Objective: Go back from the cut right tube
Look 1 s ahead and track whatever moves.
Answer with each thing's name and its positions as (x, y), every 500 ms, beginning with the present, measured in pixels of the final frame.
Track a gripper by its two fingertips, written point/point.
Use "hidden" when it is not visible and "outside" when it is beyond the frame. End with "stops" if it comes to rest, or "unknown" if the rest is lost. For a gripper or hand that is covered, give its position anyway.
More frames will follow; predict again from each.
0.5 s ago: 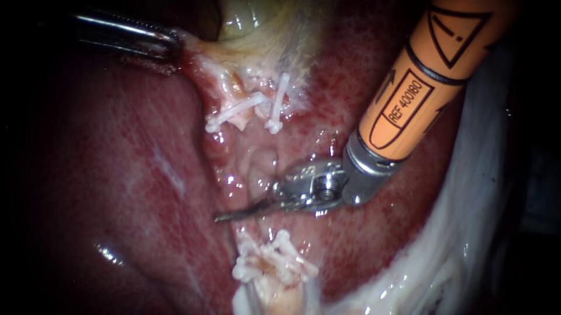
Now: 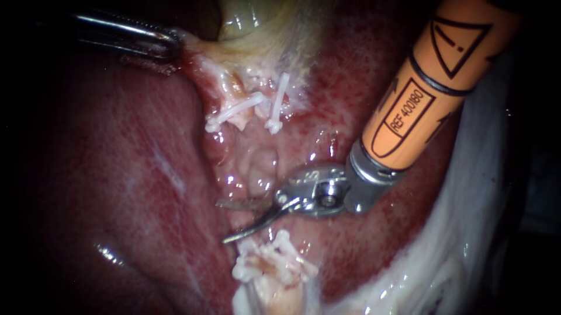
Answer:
right gripper (surgical scissors): (216, 204)/(223, 242) (275, 186)/(280, 234) (333, 164)/(338, 216)

